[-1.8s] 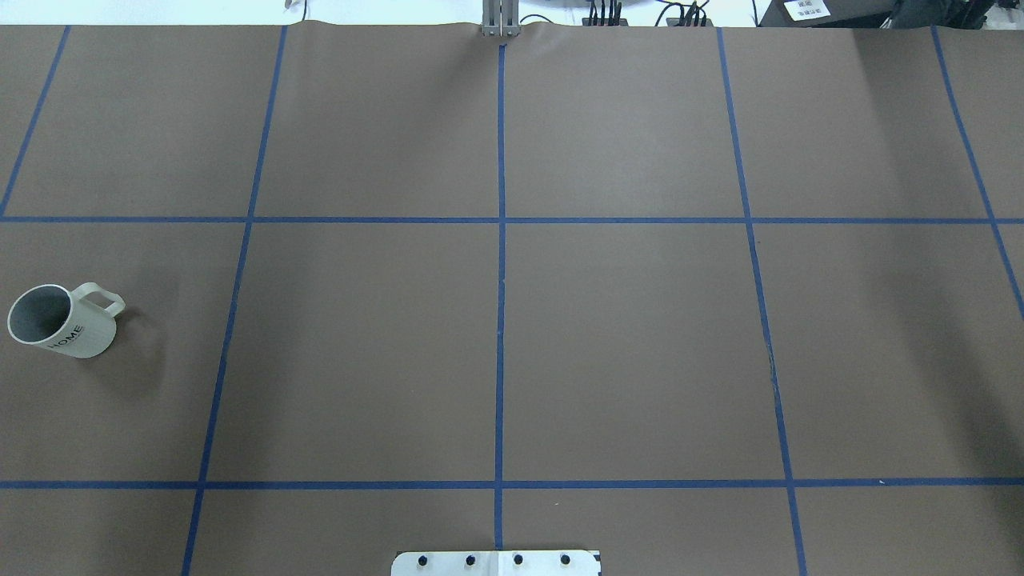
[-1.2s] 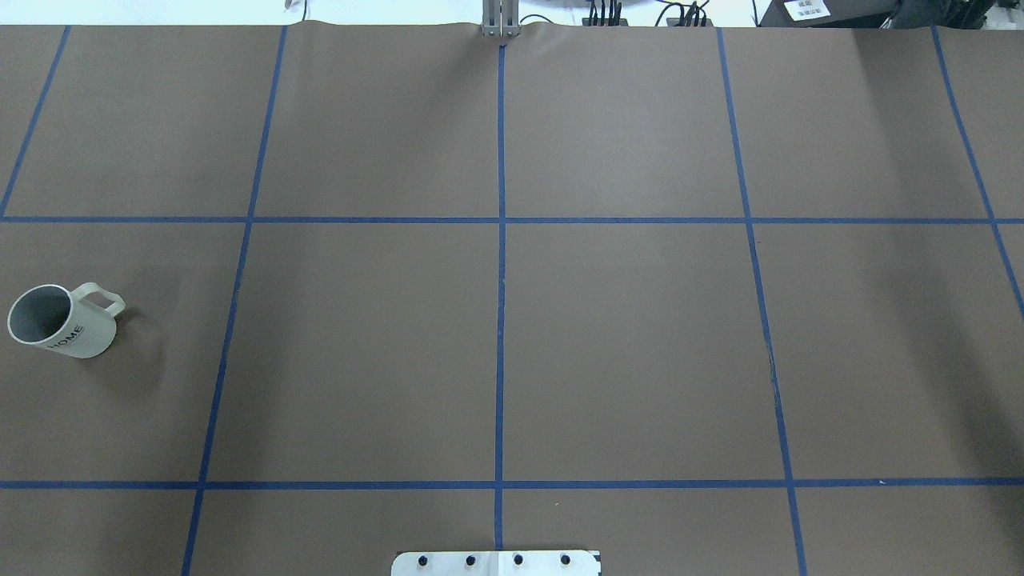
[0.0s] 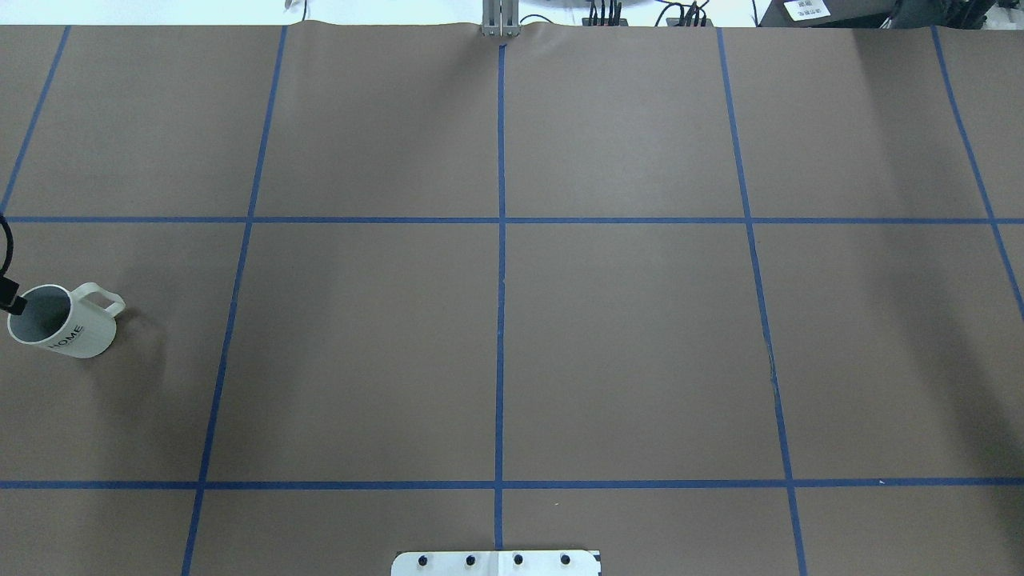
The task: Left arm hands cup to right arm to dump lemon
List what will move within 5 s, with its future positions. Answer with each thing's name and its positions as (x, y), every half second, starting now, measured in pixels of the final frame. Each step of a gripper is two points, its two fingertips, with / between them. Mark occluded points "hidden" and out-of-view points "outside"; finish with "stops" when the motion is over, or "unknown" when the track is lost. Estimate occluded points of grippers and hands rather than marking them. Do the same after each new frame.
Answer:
white mug with HOME lettering: (67, 322) (67, 322) (68, 322) (73, 323) (117, 298) (246, 259) (362, 236) (422, 206) (481, 177) (502, 162) (510, 159)
robot's left gripper: outside/(21, 309) outside/(42, 301) (4, 304)/(46, 310) (36, 319)/(40, 319) (70, 305)/(73, 305) (205, 247)/(209, 246) (337, 257)/(340, 256) (450, 214)/(453, 212) (468, 189)/(471, 188) (463, 163)/(466, 161) (481, 172)/(484, 170)
robot's right gripper: outside outside outside outside outside (1009, 225)/outside (855, 201)/(898, 180) (724, 184)/(772, 167) (634, 230)/(689, 209) (553, 297)/(611, 269) (504, 300)/(570, 271)

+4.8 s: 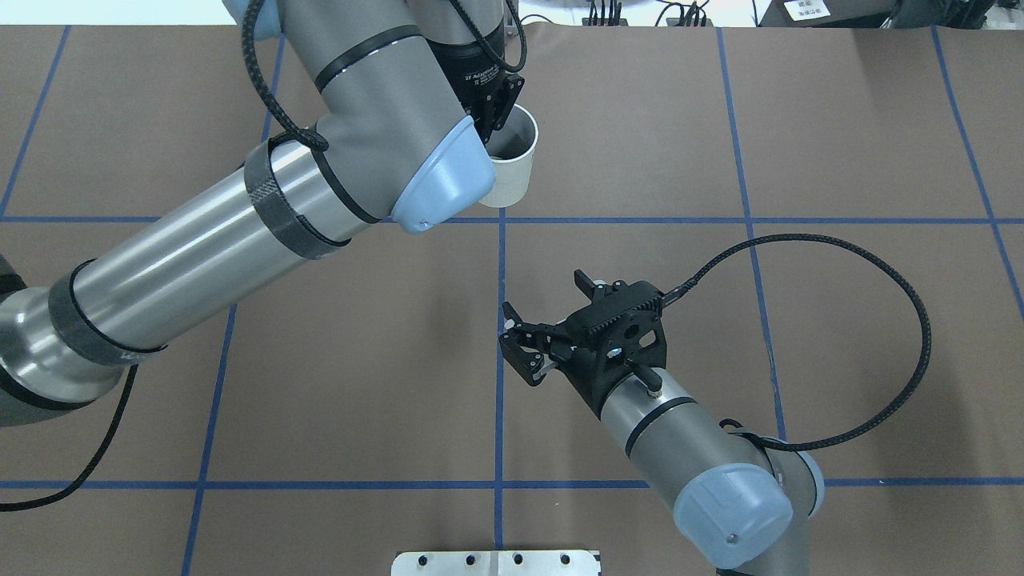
white mug with HOME lettering: (506, 155) (521, 168) (536, 181) (539, 187) (540, 193) (547, 203) (549, 207) (552, 210) (553, 211) (553, 211) (566, 206)
robot's left gripper: (475, 166)/(477, 165) (496, 189)/(499, 187) (508, 197)/(510, 195) (503, 200)/(506, 198) (507, 209)/(510, 207) (515, 220)/(517, 218) (517, 225)/(519, 223) (520, 228)/(522, 226) (521, 230)/(524, 228) (520, 232)/(526, 227) (491, 229)/(556, 181)
robot's right gripper: (511, 307)/(576, 277) (498, 276)/(568, 251) (496, 259)/(568, 237) (503, 243)/(575, 223) (503, 236)/(575, 217) (503, 236)/(574, 217) (506, 231)/(578, 212) stops

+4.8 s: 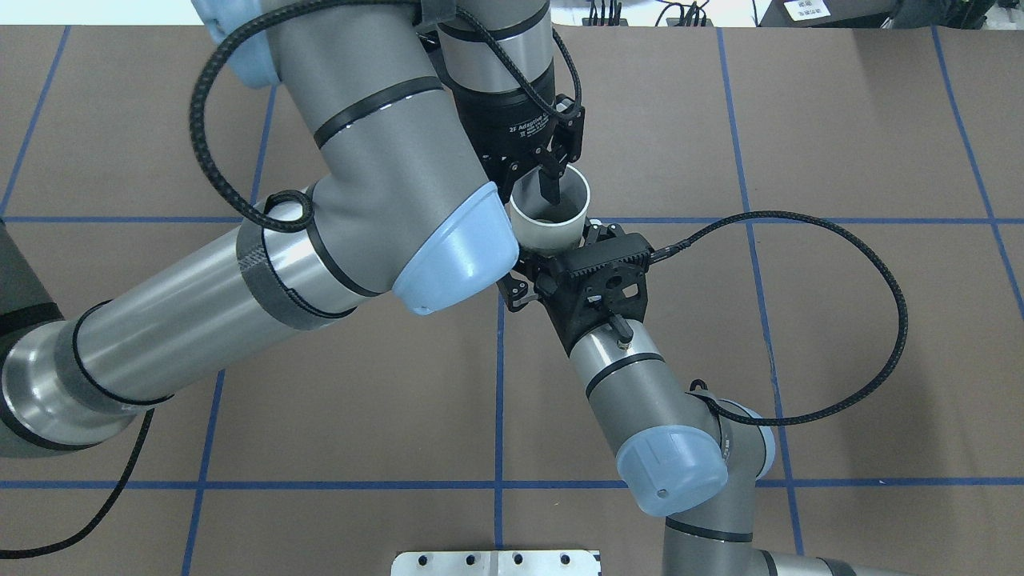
white mug with HOME lettering: (550, 210) (601, 199) (780, 177) (926, 170) hidden hidden hidden hidden hidden hidden hidden
robot's left gripper: (501, 237)/(548, 202) (475, 206)/(552, 147) (470, 208)/(548, 149) (470, 215)/(546, 157) (471, 219)/(547, 162) (474, 221)/(549, 164) (475, 222)/(550, 165) (476, 221)/(552, 164) (476, 215)/(552, 158) (481, 204)/(560, 146) (481, 194)/(559, 135)
robot's right gripper: (510, 228)/(573, 212) (552, 221)/(613, 210) (729, 194)/(783, 190) (925, 181)/(974, 184) outside outside outside outside outside outside outside

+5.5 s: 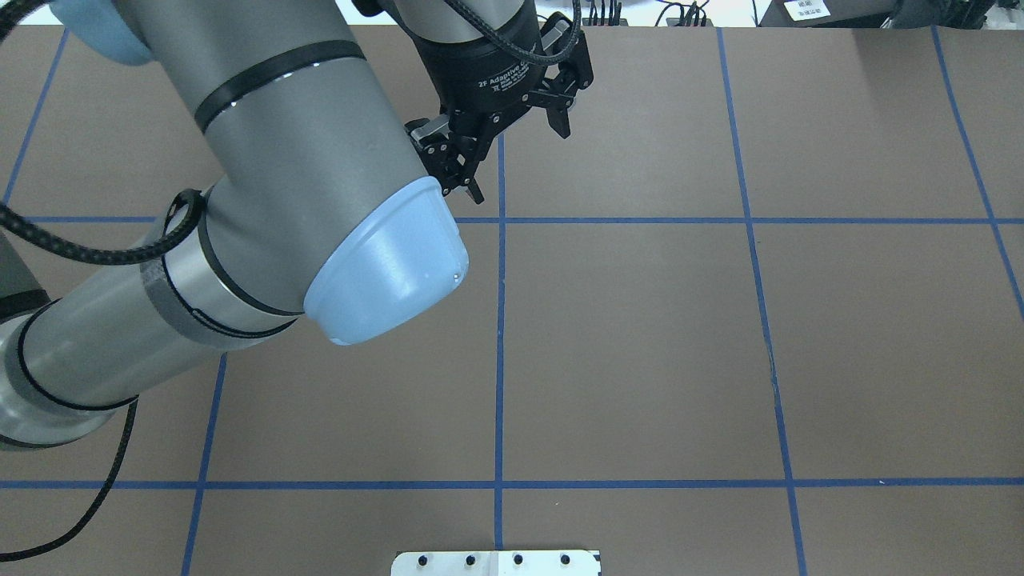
white mug with HOME lettering: hidden hidden hidden hidden (1005, 156) (899, 100) (711, 131) (593, 177) (573, 200) stops
robot's left gripper: (479, 193)/(557, 134) (476, 192)/(554, 134) (475, 192)/(553, 133) (474, 195)/(551, 137) (473, 199)/(550, 142) (480, 198)/(554, 142) (486, 185)/(556, 133) (507, 186)/(574, 136) (514, 202)/(575, 158) (524, 210)/(559, 185) (530, 222)/(555, 204)
robot's right gripper: outside outside outside outside outside/(1013, 169) (853, 93)/(878, 119) (652, 128)/(705, 138) (549, 191)/(611, 190) (535, 211)/(598, 208) stops

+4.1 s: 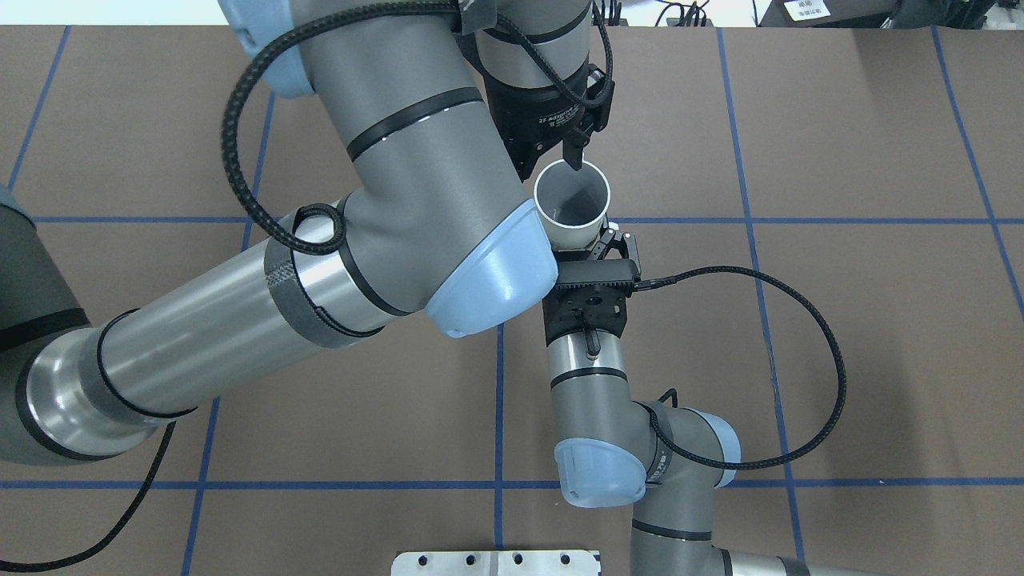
white mug with HOME lettering: (571, 205) (572, 205) (573, 206) (574, 206) (576, 207) (576, 208) (579, 201) (567, 181) (440, 217) (291, 259) (176, 289)
robot's left gripper: (514, 205)/(571, 164) (529, 214)/(557, 195) (530, 223)/(556, 205) (531, 224)/(554, 208) (533, 226)/(554, 212) (544, 221)/(548, 218) (548, 219)/(550, 217) (540, 187)/(544, 185) (402, 223)/(405, 222) (249, 264)/(253, 263) (84, 290)/(87, 290)
robot's right gripper: (535, 211)/(598, 209) (533, 212)/(597, 209) (532, 210)/(596, 208) (532, 210)/(596, 208) (534, 210)/(598, 208) (533, 209)/(598, 207) (535, 221)/(606, 217) (543, 238)/(610, 233) (582, 213)/(648, 204) (690, 191)/(751, 174) (874, 192)/(932, 170)

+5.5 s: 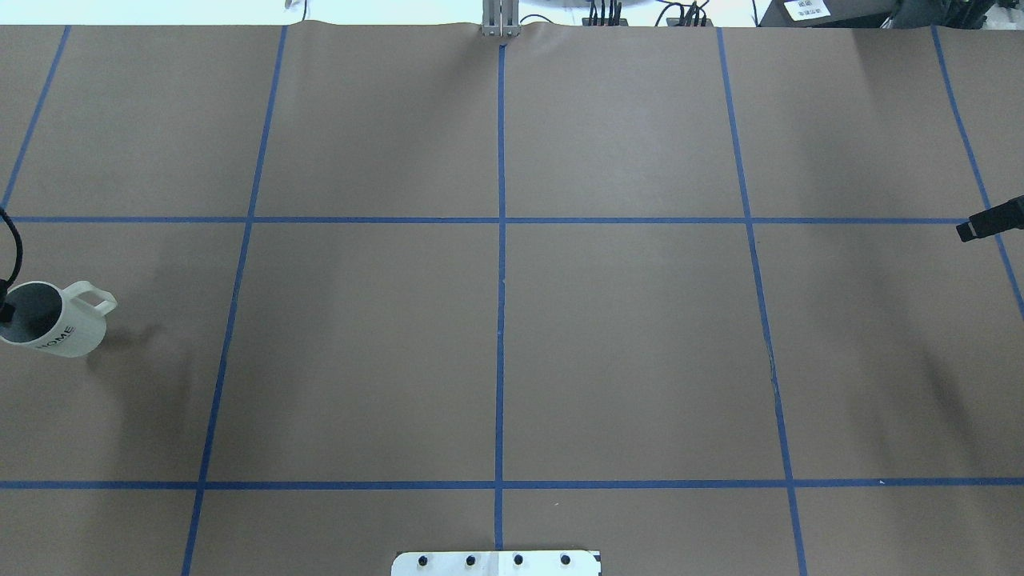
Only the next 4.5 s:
robot's left gripper: (8, 314)/(11, 315) (26, 316)/(29, 316) (8, 299)/(35, 301) outside outside outside outside outside outside outside
robot's right gripper: (965, 234)/outside (979, 229)/outside (990, 227)/outside outside outside outside outside outside stops

